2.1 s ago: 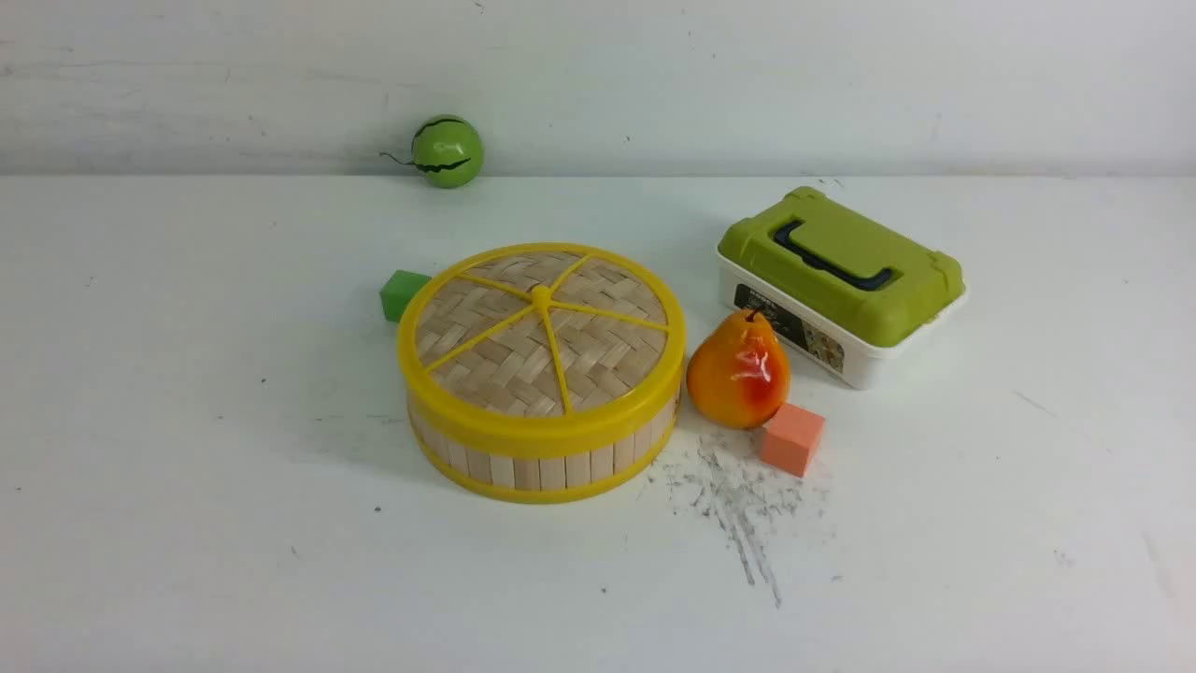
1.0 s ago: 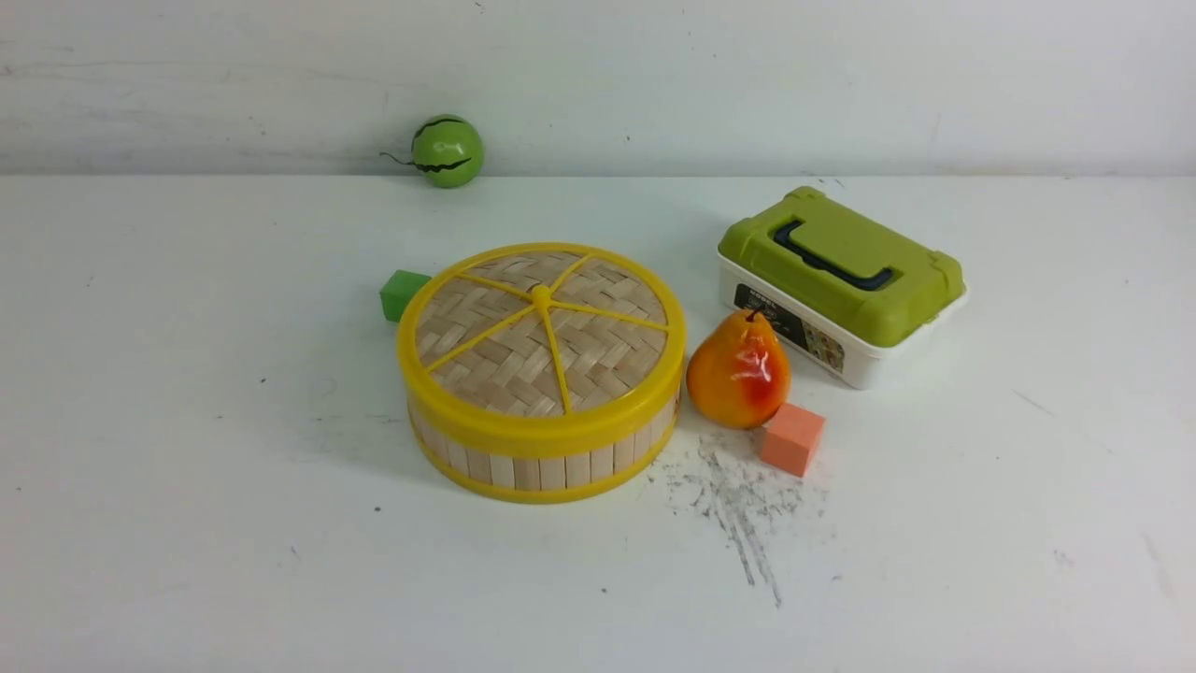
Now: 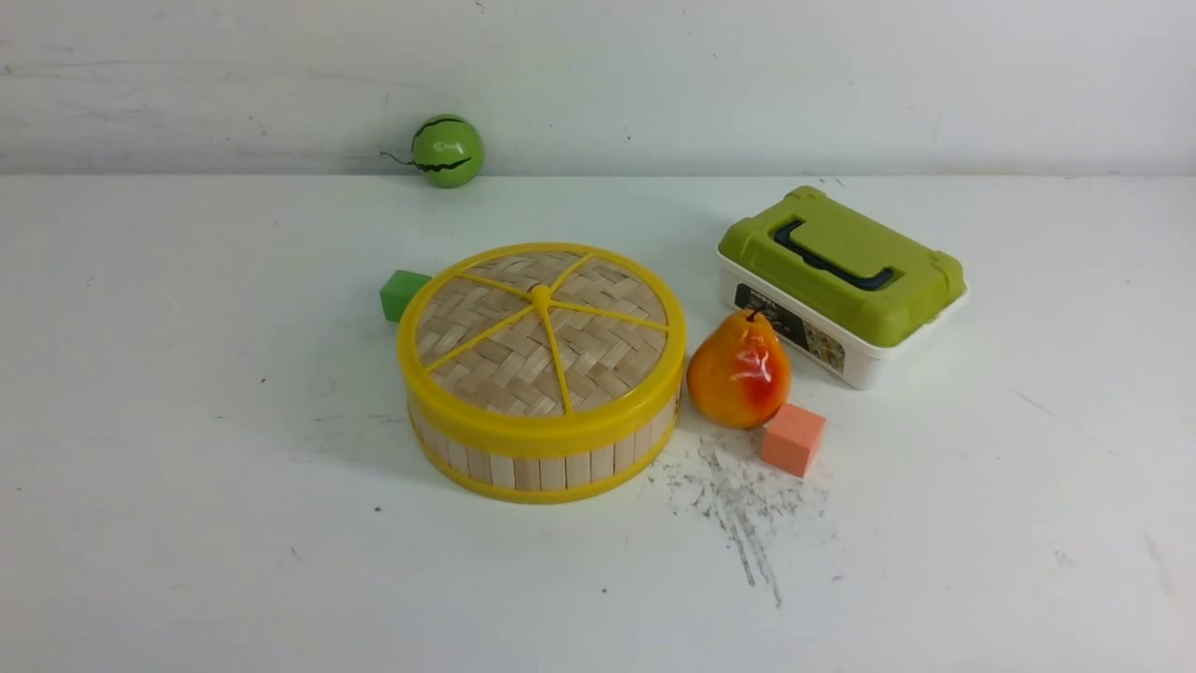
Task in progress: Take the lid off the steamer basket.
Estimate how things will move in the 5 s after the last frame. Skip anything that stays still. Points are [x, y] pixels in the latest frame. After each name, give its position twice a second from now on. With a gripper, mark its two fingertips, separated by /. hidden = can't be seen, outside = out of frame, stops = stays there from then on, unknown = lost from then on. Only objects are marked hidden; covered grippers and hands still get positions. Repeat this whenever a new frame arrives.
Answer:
yellow-rimmed woven steamer lid: [542, 342] [542, 342] [542, 342] [542, 342] [542, 342] [542, 342] [542, 342] [545, 343] [514, 272] [428, 232] [296, 312]
robot's left gripper: outside outside [103, 540]/[103, 540] [425, 435]/[425, 435] [519, 389]/[519, 389] [538, 257]/[559, 261] [526, 261]/[569, 271] [541, 288]/[572, 294] [545, 275]/[560, 279] [350, 77]/[369, 83] [199, 270]/[217, 270]

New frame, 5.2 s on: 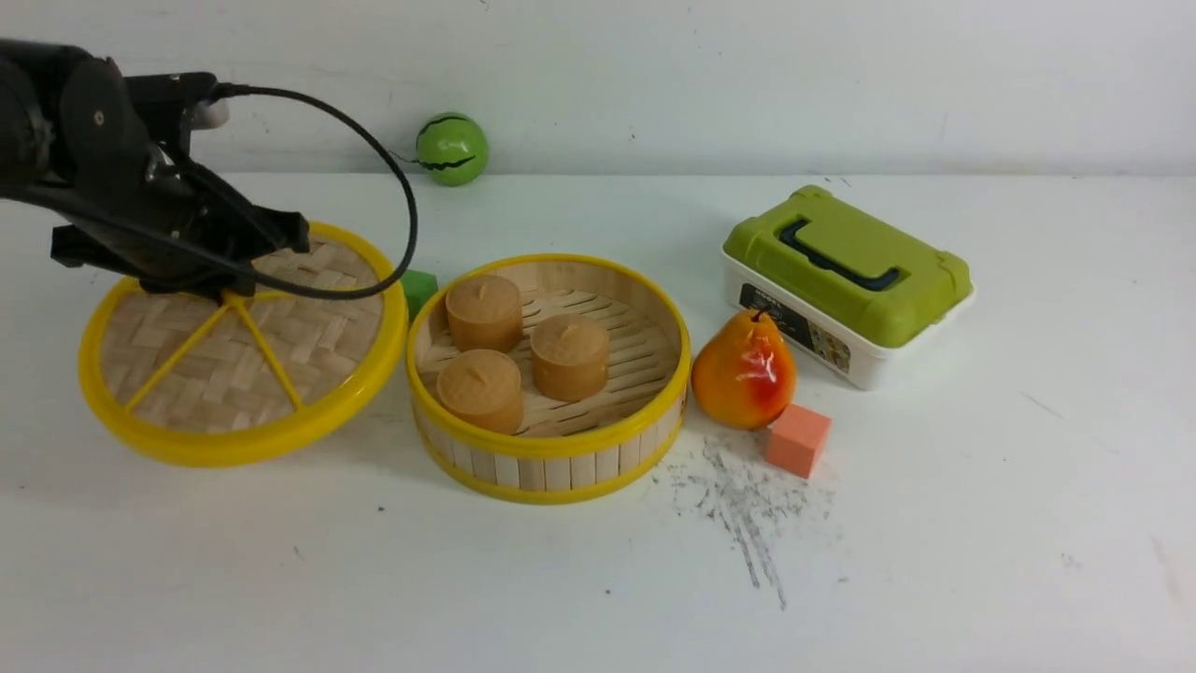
yellow-rimmed woven steamer lid: [243, 344] [263, 370] [278, 385] [234, 417] [254, 428] stops
robot's left gripper: [226, 281]/[244, 280] [255, 341]/[271, 340] [249, 340]/[265, 339] [220, 357]/[237, 357] [228, 363]/[259, 361] [73, 21]/[80, 19] outside outside outside outside outside

